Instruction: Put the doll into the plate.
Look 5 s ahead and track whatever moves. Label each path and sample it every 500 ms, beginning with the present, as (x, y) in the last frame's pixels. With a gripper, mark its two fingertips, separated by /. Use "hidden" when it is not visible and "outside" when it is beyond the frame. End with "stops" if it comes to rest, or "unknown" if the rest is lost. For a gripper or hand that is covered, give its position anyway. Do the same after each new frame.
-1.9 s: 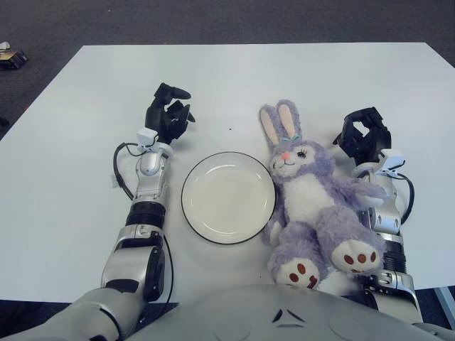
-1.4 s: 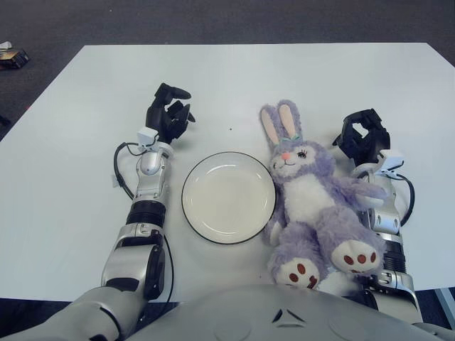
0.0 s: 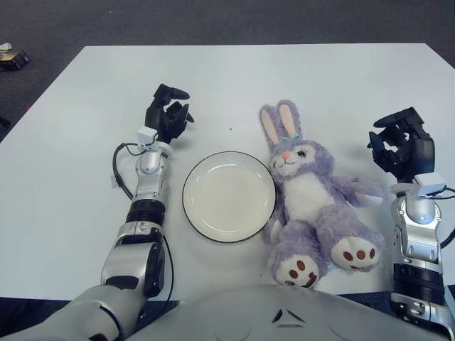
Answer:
right gripper: (370, 132)/(373, 125) (374, 130)/(384, 115) (375, 151)/(380, 110) (377, 177)/(375, 110) (398, 201)/(389, 115) (403, 214)/(392, 120) (407, 228)/(392, 128) (402, 244)/(381, 147) (390, 256)/(363, 166) (386, 256)/(336, 172) (376, 234)/(323, 161)

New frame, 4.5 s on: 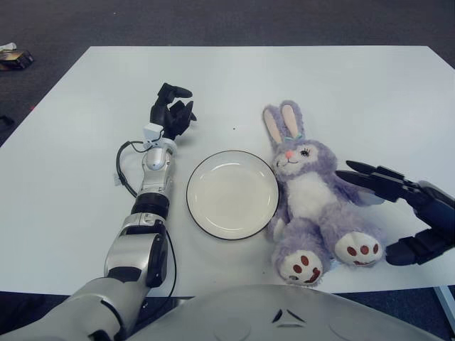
right gripper: (386, 256)/(336, 172) (376, 234)/(323, 161) (364, 222)/(323, 142) (354, 214)/(324, 131) (343, 207)/(325, 122) (338, 203)/(325, 122) (344, 204)/(325, 138) (368, 209)/(333, 147) (392, 209)/(347, 141) (401, 205)/(355, 135) (408, 206)/(352, 139)

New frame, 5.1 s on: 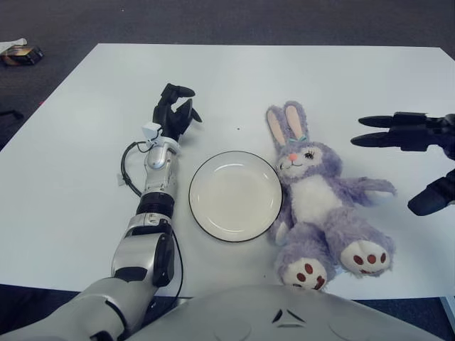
right gripper: (409, 207)/(350, 141) (374, 202)/(330, 135) (361, 191)/(322, 127) (358, 184)/(319, 116) (353, 187)/(313, 117) (358, 200)/(309, 129) (369, 208)/(311, 139) (380, 216)/(314, 149) (383, 224)/(311, 160) (385, 238)/(307, 173) (384, 242)/(306, 183)

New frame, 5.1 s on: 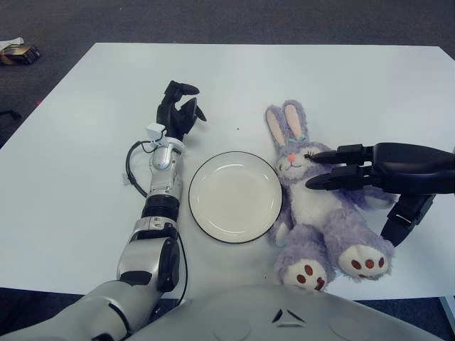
purple plush rabbit doll: (323, 207) (325, 207) (328, 205) (331, 204) (333, 203) (330, 204) (328, 205) (326, 206) (325, 207) stops
right gripper: (384, 243)/(306, 185) (374, 225)/(309, 183) (363, 211)/(321, 179) (353, 196)/(334, 175) (345, 186)/(341, 171) (341, 182)/(338, 167) (338, 179)/(336, 164) (338, 181)/(334, 164) (337, 182)/(331, 163) (332, 161)/(329, 141) (336, 139)/(330, 117)

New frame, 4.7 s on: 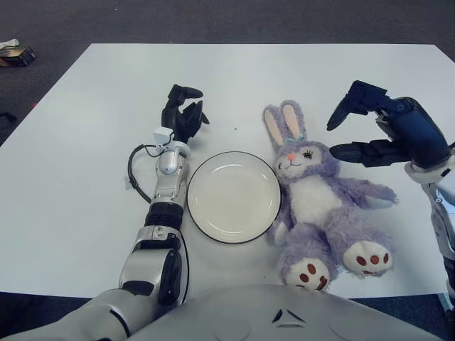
purple plush rabbit doll: (323, 207) (323, 207) (323, 207) (323, 207) (323, 207) (323, 207) (323, 207) (323, 207) (329, 201) (353, 182) (353, 192)
right gripper: (330, 150)/(328, 130) (341, 131)/(332, 109) (367, 166)/(334, 134) (376, 170)/(316, 146) (338, 194)/(276, 163) (326, 201)/(269, 171) (325, 202)/(271, 174) (324, 198)/(272, 174) (325, 181)/(281, 169) (335, 167)/(298, 150) (331, 158)/(298, 140)

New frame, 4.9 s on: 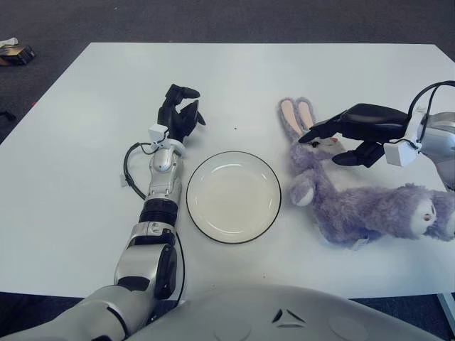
left gripper: (198, 100)/(200, 94) (196, 99)/(198, 94) (198, 96)/(200, 91) (200, 93)/(202, 87) (203, 92)/(204, 86) (204, 91)/(205, 86) (203, 91)/(205, 85) (205, 90)/(206, 84) (205, 85)/(207, 81) (205, 81)/(206, 78) (205, 81)/(207, 78)
right gripper: (332, 159)/(299, 141) (329, 154)/(297, 136) (328, 147)/(300, 128) (328, 140)/(304, 119) (326, 133)/(304, 110) (329, 120)/(308, 96) (341, 98)/(318, 74) (369, 84)/(326, 65) (386, 84)/(330, 66) (393, 93)/(331, 77) (391, 110)/(327, 100)

